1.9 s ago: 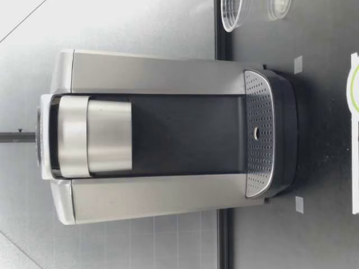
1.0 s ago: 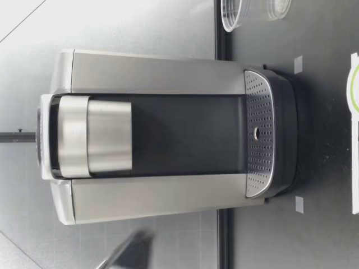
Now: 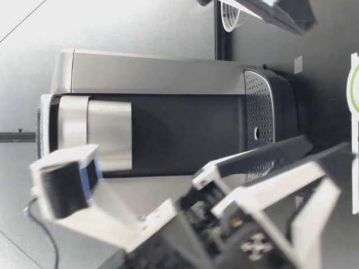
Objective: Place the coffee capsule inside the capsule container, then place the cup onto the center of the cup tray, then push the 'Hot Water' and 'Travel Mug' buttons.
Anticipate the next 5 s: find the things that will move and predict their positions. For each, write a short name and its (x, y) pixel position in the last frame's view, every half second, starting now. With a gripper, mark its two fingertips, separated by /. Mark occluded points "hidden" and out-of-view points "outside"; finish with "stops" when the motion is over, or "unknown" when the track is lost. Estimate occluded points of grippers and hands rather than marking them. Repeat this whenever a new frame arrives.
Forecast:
white coffee capsule: (357, 92) (357, 92) (357, 92) (357, 91) (356, 89) (349, 102) (320, 140) (293, 164) (294, 165) (293, 165) (291, 163)
silver coffee machine lid with handle: (63, 137) (63, 137) (63, 137) (63, 137) (63, 137) (63, 137) (63, 137) (63, 137) (62, 137) (53, 137) (38, 137)
left gripper: (351, 148)/(309, 140) (358, 133)/(333, 120) (358, 119)/(348, 103) (358, 104)/(356, 88) (358, 96)/(356, 82) (356, 106)/(342, 95) (327, 139)/(297, 129) (290, 165)/(263, 151) (292, 166)/(264, 152) (292, 166)/(264, 152) (288, 164)/(261, 150)
right gripper: (314, 24)/(301, 32) (340, 29)/(328, 37) (354, 42)/(346, 48) (358, 48)/(357, 54) (358, 51)/(358, 57) (304, 64)/(301, 68) (173, 95)/(170, 95) (92, 118)/(96, 114) (64, 122)/(69, 119) (37, 123)/(43, 120) (2, 120)/(8, 116)

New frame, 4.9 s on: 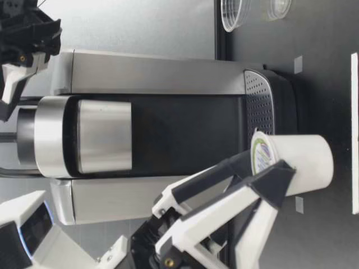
white coffee capsule: (293, 164) (281, 158) (264, 150) (81, 139) (12, 131) (21, 134) (39, 140) (49, 135) (59, 135) stops
silver coffee machine lid with handle: (40, 137) (28, 137) (18, 137) stops
left gripper: (291, 165)/(263, 151) (276, 159)/(250, 146) (257, 153)/(233, 140) (72, 142)/(53, 131) (6, 135)/(2, 126) (23, 134)/(12, 127) (49, 136)/(27, 129) (56, 131)/(29, 128) (53, 134)/(29, 134) (35, 173)/(26, 169) (16, 234)/(7, 232)
right gripper: (2, 120)/(7, 117) (2, 116)/(10, 113) (2, 113)/(12, 111) (0, 79)/(2, 77) outside outside outside outside outside outside (12, 100)/(19, 98)

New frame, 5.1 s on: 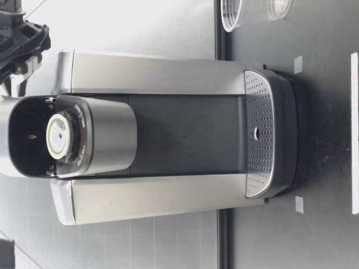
white coffee capsule: (59, 136) (67, 136) hidden hidden hidden hidden hidden hidden hidden hidden hidden
silver coffee machine lid with handle: (17, 137) (27, 137) (47, 137) (58, 137) (62, 137) stops
clear plastic cup: (254, 6) (254, 6) (254, 6) (254, 6) (254, 6) (254, 6) (254, 6) (254, 6) (254, 6) (238, 28) (222, 66)
left gripper: (13, 242)/(4, 240) (16, 242)/(7, 240) (19, 243)/(9, 240) (24, 243)/(15, 241) (39, 243)/(30, 241) (54, 243)/(44, 240) (65, 243)/(56, 240) (68, 243)/(58, 240) (68, 243)/(58, 240) (68, 243)/(58, 240) (69, 248)/(59, 245)
right gripper: (12, 103)/(20, 101) (0, 109)/(6, 106) (2, 123)/(8, 122) (10, 89)/(16, 87) outside outside outside outside outside outside (199, 31)/(204, 27)

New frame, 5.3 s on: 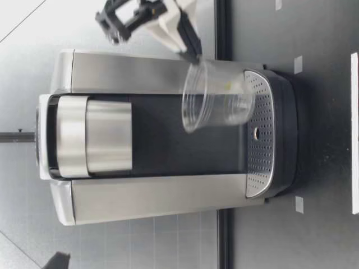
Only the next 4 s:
clear plastic cup: (217, 99) (224, 125) (224, 129) (230, 126) (230, 112) (231, 101) stops
left gripper: (70, 255)/(61, 252) (68, 260)/(58, 258) (67, 264)/(57, 261) (69, 265)/(59, 262) outside outside outside (45, 264)/(36, 262) (17, 261)/(9, 259)
right gripper: (196, 63)/(201, 57) (204, 94)/(208, 88) (203, 99)/(208, 93) (199, 96)/(207, 89) (192, 75)/(204, 66) (181, 56)/(194, 46) (142, 47)/(150, 43) (39, 35)/(45, 34) (7, 32)/(13, 30)

